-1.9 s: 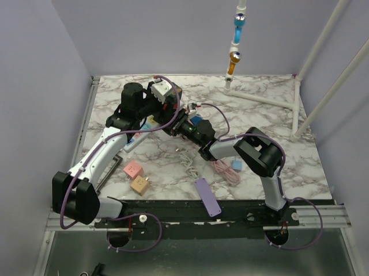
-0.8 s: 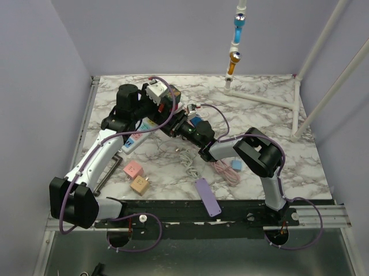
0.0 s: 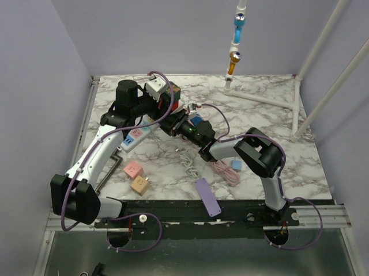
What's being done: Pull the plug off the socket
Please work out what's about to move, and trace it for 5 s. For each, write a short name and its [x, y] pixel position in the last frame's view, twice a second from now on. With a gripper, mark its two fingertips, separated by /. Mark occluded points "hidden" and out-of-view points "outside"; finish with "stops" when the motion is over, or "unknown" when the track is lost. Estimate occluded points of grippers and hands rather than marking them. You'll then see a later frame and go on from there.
dark green cube adapter: [172, 91] [176, 91] [177, 92] [173, 104] [169, 123] [167, 138] [166, 149] [170, 147] stops
red cube socket: [171, 104] [175, 104] [179, 105] [177, 116] [171, 136] [168, 151] [167, 162] [169, 161] [169, 162] stops
white power strip with coloured sockets: [152, 127] [157, 130] [163, 132] [164, 136] [165, 140] stops
blue cube adapter: [197, 121] [201, 122] [208, 124] stops
robot's left gripper: [163, 101]/[172, 109] [166, 101]/[176, 111] [170, 97]/[179, 109] [169, 105]/[175, 119] [165, 126]/[168, 141] [163, 142]/[164, 157] [163, 152]/[163, 167] [166, 151]/[165, 165] [169, 153]/[167, 167] [168, 153]/[166, 168] [166, 149]/[165, 176]
robot's right gripper: [155, 118]/[155, 121] [157, 119]/[158, 122] [166, 126]/[169, 130] [161, 126]/[170, 133] [171, 138]/[180, 131] [190, 138]/[200, 125] [187, 154]/[187, 133] [178, 158]/[174, 134] [171, 166]/[167, 141] [165, 160]/[163, 145] [167, 160]/[166, 144]

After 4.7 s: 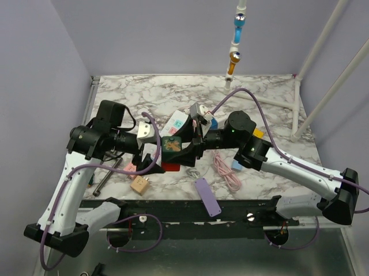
dark green cube adapter: [171, 148] [172, 149] [171, 147] [170, 145] [171, 148] [184, 123] [210, 110] [235, 114] [254, 139] [263, 155] [263, 155]
red cube socket: [171, 164] [171, 164] [169, 163] [167, 160] [167, 160] [167, 161] [167, 167] [167, 171] hidden hidden [168, 173]
robot's left gripper: [168, 147]/[166, 171] [167, 151]/[167, 177] [172, 145]/[172, 170] [174, 151]/[173, 165] [174, 152]/[173, 167] [171, 159]/[171, 173] [166, 159]/[168, 172] [166, 166]/[166, 179] [169, 167]/[169, 180] [169, 166]/[169, 182] [172, 155]/[173, 175]
robot's right gripper: [166, 159]/[165, 143] [167, 160]/[166, 144] [166, 158]/[164, 141] [164, 158]/[162, 141] [166, 158]/[166, 141] [178, 136]/[179, 115] [197, 106]/[206, 94] [233, 111]/[244, 115] [248, 136]/[258, 145] [260, 153]/[268, 164] [258, 153]/[266, 164]

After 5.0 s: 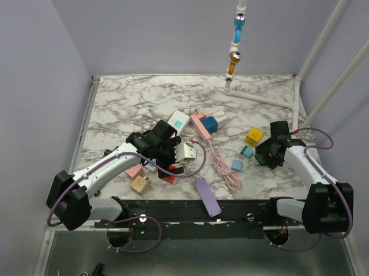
robot's left gripper: [172, 155]/[173, 176] [169, 136]/[176, 156] [163, 126]/[174, 140] [156, 118]/[170, 131] [158, 119]/[172, 129] [162, 120]/[176, 129] [158, 108]/[171, 120] [172, 130]/[168, 153] [209, 130]/[196, 145] [210, 141]/[194, 150] [212, 141]/[197, 147]
robot's right gripper: [258, 153]/[266, 164] [255, 151]/[268, 166] [235, 127]/[252, 139] [203, 133]/[222, 135] [200, 133]/[207, 132] [195, 140]/[203, 136] [192, 138]/[210, 134] [220, 119]/[237, 125] [227, 118]/[240, 128] [233, 116]/[246, 127] [233, 118]/[245, 130]

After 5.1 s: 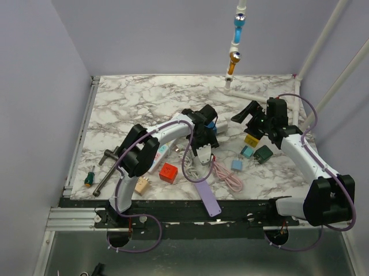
white power strip with coloured sockets: [164, 142] [162, 144] [157, 147] [157, 147] [157, 147] [157, 147] [159, 146] stops
blue cube adapter: [210, 128] [208, 129] [204, 125] [201, 123] [201, 122] [201, 121] [203, 120] [206, 119] [208, 120] stops
white cube adapter: [221, 125] [218, 122] [211, 115] [208, 112] [207, 111] [207, 111] [209, 110] [212, 109] [214, 110] stops
robot's left gripper: [211, 141]/[200, 145] [206, 143]/[201, 145] [203, 134]/[199, 138] [200, 134]/[196, 138] [200, 134]/[196, 138] [199, 134]/[196, 138] [200, 134]/[197, 138] [203, 132]/[199, 136] [204, 134]/[200, 138] stops
robot's right gripper: [233, 119]/[245, 130] [230, 122]/[241, 134] [209, 124]/[220, 132] [198, 123]/[212, 129] [195, 124]/[211, 131] [197, 121]/[206, 127] [199, 121]/[209, 126] [203, 118]/[213, 123] [206, 119]/[215, 125] stops

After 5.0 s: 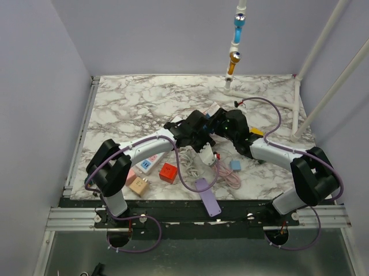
white power strip with coloured sockets: [161, 144] [162, 144] [164, 142] [168, 141] [162, 145] [152, 148] [145, 151] [143, 151] stops
blue cube adapter: [208, 121] [210, 122] [213, 124] [217, 125] [211, 128] [203, 128] [199, 127] [197, 127] [195, 127] stops
white cube adapter: [215, 110] [218, 112] [221, 114] [225, 115] [219, 118] [209, 116] [205, 115] [203, 115] [201, 115] stops
pink power strip: [202, 125] [205, 127] [208, 128] [212, 131] [207, 134] [199, 134] [194, 133] [192, 132] [190, 131] stops
pink cube adapter: [128, 177] [128, 177] [128, 176] [126, 175] [126, 176] [122, 182] [118, 185] [117, 186] stops
robot's left gripper: [205, 136]/[201, 140] [205, 137]/[202, 140] [206, 137]/[203, 141] [188, 127]/[178, 145] [189, 108]/[186, 130] [193, 141]/[183, 158] [205, 140]/[195, 153] [205, 141]/[200, 146] [202, 143]/[199, 147] stops
robot's right gripper: [207, 120]/[217, 125] [209, 120]/[218, 126] [210, 122]/[218, 127] [216, 123]/[226, 128] [207, 128]/[217, 131] [199, 128]/[209, 130] [196, 128]/[206, 129] [193, 128]/[203, 129] [192, 129]/[202, 129] [193, 125]/[204, 126] [194, 124]/[204, 125]

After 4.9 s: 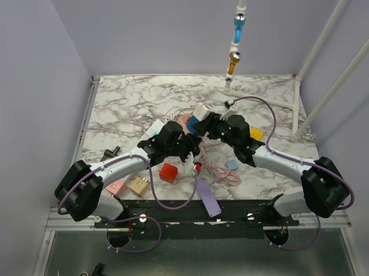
white power strip with coloured sockets: [141, 150] [140, 151] [141, 149] [142, 149] [142, 150] [139, 157] [138, 159] [137, 160] stops
blue cube adapter: [194, 125] [194, 125] [193, 122] [196, 124] [199, 119] [217, 106] [221, 106] [211, 117] [200, 133] [192, 142] [186, 151]
white cube adapter: [202, 112] [201, 113] [200, 109] [204, 112] [208, 107] [227, 94] [232, 95] [221, 103] [202, 117] [185, 134] [171, 149]
pink power strip: [189, 129] [189, 129] [188, 127] [190, 128] [189, 129] [187, 139] [186, 142] hidden [186, 144] stops
pink cube adapter: [115, 187] [115, 187] [115, 187] [115, 188] [115, 189] [111, 193] [110, 195] [108, 197] stops
robot's left gripper: [200, 141]/[198, 145] [199, 142]/[196, 146] [199, 141]/[196, 145] [200, 143]/[196, 147] [201, 141]/[198, 145] [191, 152]/[188, 156] [194, 140]/[185, 157] [188, 121]/[186, 145] [176, 107]/[184, 135] [183, 132]/[180, 159] [184, 141]/[179, 166]
robot's right gripper: [194, 124]/[204, 125] [193, 125]/[203, 125] [192, 121]/[203, 120] [196, 123]/[206, 124] [197, 120]/[207, 121] [222, 100]/[233, 104] [220, 104]/[231, 107] [209, 115]/[217, 113] [198, 139]/[203, 128] [189, 157]/[191, 141] [183, 159]/[185, 143]

